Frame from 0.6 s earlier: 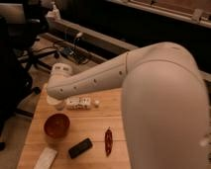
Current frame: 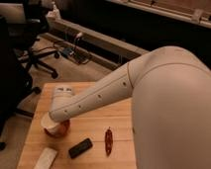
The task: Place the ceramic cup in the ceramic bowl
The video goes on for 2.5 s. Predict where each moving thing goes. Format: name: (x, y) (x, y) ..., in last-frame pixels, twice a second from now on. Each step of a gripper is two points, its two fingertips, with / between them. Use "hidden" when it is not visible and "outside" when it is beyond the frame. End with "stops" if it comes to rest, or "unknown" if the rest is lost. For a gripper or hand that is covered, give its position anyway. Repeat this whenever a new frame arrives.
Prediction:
white ceramic cup: (52, 123) (54, 120) (55, 122) (56, 123) stops
robot gripper: (48, 121)/(58, 124) (49, 120)/(61, 119) (49, 119)/(63, 116) (48, 113)/(67, 109) (47, 110)/(68, 108) (46, 108)/(68, 108)

